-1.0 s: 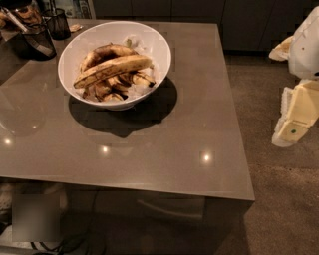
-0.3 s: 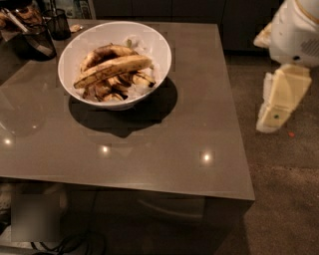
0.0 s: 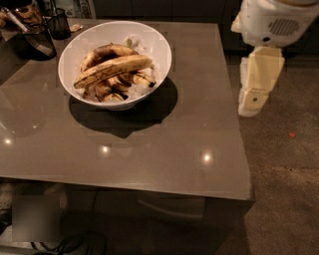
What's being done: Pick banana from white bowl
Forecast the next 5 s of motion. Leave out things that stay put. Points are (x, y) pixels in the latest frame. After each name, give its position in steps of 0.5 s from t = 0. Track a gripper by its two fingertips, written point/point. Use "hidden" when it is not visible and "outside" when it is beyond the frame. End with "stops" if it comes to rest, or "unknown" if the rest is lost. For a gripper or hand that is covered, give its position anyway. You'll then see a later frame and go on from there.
robot gripper with cream fingers: (246, 114)/(233, 29) (222, 100)/(205, 17) (211, 93)/(193, 11) (185, 85)/(164, 8) (167, 84)/(143, 11) (159, 79)/(137, 18) (153, 73)/(134, 20) (144, 70)/(124, 20) (138, 69)/(117, 24) (131, 69)/(113, 29) (129, 72)/(111, 34)

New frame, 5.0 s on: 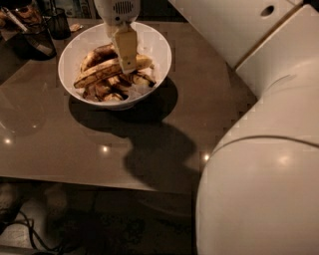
long brown-spotted banana: (113, 70) (113, 70) (113, 70) (113, 70) (113, 70) (113, 71) (113, 72) (113, 69) (114, 67) (115, 62) (113, 66)
robot gripper with cream fingers: (129, 72)/(111, 34) (125, 75)/(109, 39) (124, 78)/(108, 43) (122, 82)/(107, 47) (122, 87)/(107, 52) (120, 88)/(108, 57) (117, 81)/(112, 64) (118, 80)/(113, 62) (119, 78)/(114, 60) (121, 77)/(116, 56) (120, 81)/(115, 59)

